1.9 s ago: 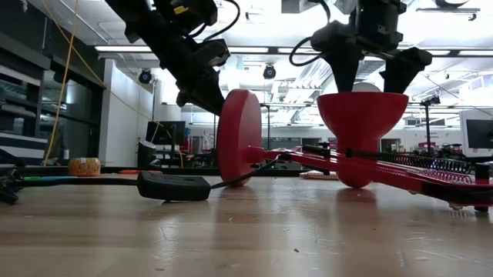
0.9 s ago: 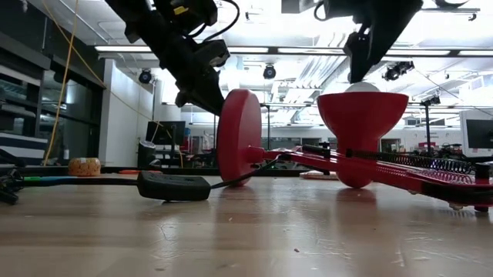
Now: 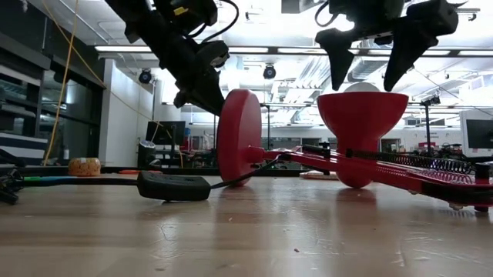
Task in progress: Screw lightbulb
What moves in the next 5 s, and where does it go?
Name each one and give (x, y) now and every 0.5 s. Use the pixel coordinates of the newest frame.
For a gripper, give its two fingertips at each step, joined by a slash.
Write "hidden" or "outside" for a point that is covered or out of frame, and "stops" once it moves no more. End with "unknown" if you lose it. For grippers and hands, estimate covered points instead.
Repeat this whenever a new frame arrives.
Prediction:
red desk lamp: (343, 146) (343, 146) (343, 146) (337, 144) (311, 135) (304, 134) (302, 138) (304, 145) stops
white lightbulb: (360, 117) (360, 117) (360, 117) (360, 116) (356, 114) (351, 113) stops
black inline cord switch: (173, 186) (173, 186) (173, 186) (171, 186) (162, 187) (161, 186) (159, 187) stops
robot's left gripper: (228, 117)/(228, 117) (228, 118)/(228, 118) (227, 118)/(227, 118) (226, 119)/(226, 119) (229, 116)/(229, 116) (228, 117)/(228, 117) (228, 117)/(228, 117) (228, 117)/(228, 117) (219, 82)/(219, 82) outside (194, 52)/(194, 52)
robot's right gripper: (383, 92)/(336, 91) (382, 104)/(338, 103) (378, 104)/(347, 105) (366, 103)/(358, 106) (333, 93)/(361, 103) (330, 92)/(358, 103) (332, 93)/(357, 104) (328, 88)/(361, 108) (340, 41)/(351, 57) outside outside/(363, 6)

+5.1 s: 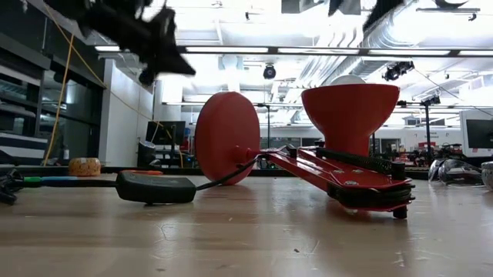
red desk lamp: (307, 147) (307, 147) (263, 144) stops
white lightbulb: (348, 112) (348, 112) (302, 118) stops
robot's left gripper: (196, 72)/(196, 72) (198, 94)/(198, 94) (193, 110)/(193, 110) (160, 110)/(160, 110) (160, 123)/(160, 123) (163, 132)/(163, 132) (167, 129)/(167, 129) (167, 129)/(167, 129) (166, 133)/(166, 133) (173, 147)/(173, 147) (175, 147)/(175, 147)
robot's right gripper: (329, 19)/(361, 31) (363, 73)/(404, 99) (342, 29)/(365, 62) (291, 57)/(299, 75) (300, 78)/(295, 82) (283, 74)/(288, 81) (279, 75)/(288, 80) (289, 86)/(305, 91) (289, 97)/(308, 102) (283, 96)/(306, 103) (284, 112)/(313, 118)

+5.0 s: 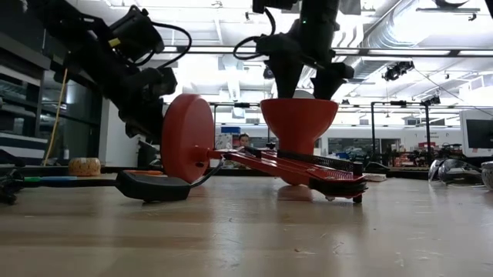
robot's right gripper: (284, 112)/(313, 118) (291, 116)/(307, 119) (311, 119)/(290, 116) (311, 119)/(288, 115) (312, 120)/(287, 115) (316, 109)/(284, 101) (301, 76)/(301, 80) (279, 80)/(298, 92) (286, 108)/(306, 113) (295, 111)/(298, 112) (308, 114)/(284, 110)

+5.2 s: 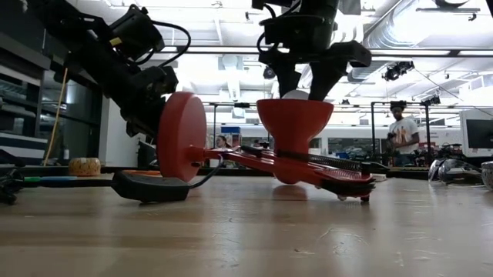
robot's right gripper: (307, 114)/(284, 110) (307, 114)/(281, 108) (310, 85)/(287, 80) (290, 64)/(295, 74) (283, 90)/(296, 97) (286, 115)/(299, 117) (305, 119)/(288, 115) (305, 119)/(281, 113) (309, 120)/(281, 113) (320, 89)/(300, 87) (278, 68)/(304, 85)

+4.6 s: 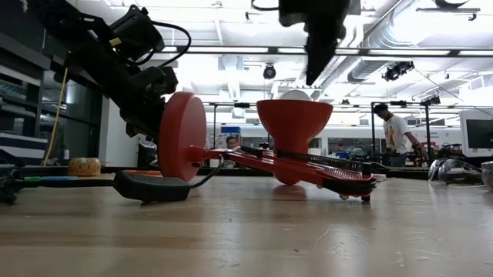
robot's right gripper: (311, 79)/(308, 85) (281, 70)/(305, 85) (284, 100)/(303, 108) (292, 112)/(298, 115) (310, 117)/(285, 110) (308, 96)/(289, 88) (287, 41)/(294, 53) (287, 50)/(293, 61) (283, 54)/(295, 69) (277, 76)/(289, 83) (287, 96)/(294, 98)

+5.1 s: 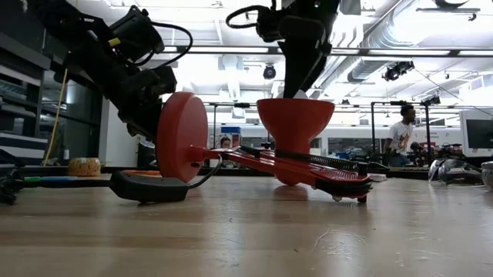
white lightbulb: (292, 117) (292, 117) (290, 102) (314, 58) (342, 39) (356, 87) (365, 122) (374, 150) (365, 162) (345, 164) (337, 165)
robot's left gripper: (174, 147)/(174, 147) (175, 147)/(175, 147) (175, 147)/(175, 147) (172, 126)/(172, 126) (155, 39)/(155, 39) (139, 23)/(139, 23) (140, 33)/(140, 33) (142, 40)/(142, 40) (142, 55)/(142, 55) (141, 68)/(141, 68) (141, 72)/(141, 72)
robot's right gripper: (288, 99)/(294, 102) (292, 113)/(296, 112) (295, 98)/(298, 98) (311, 54)/(317, 57) (342, 19)/(351, 26) (349, 76)/(361, 86) (361, 112)/(376, 121) (356, 123)/(377, 138) (353, 44)/(367, 72) (344, 16)/(351, 53) (361, 49)/(365, 80)

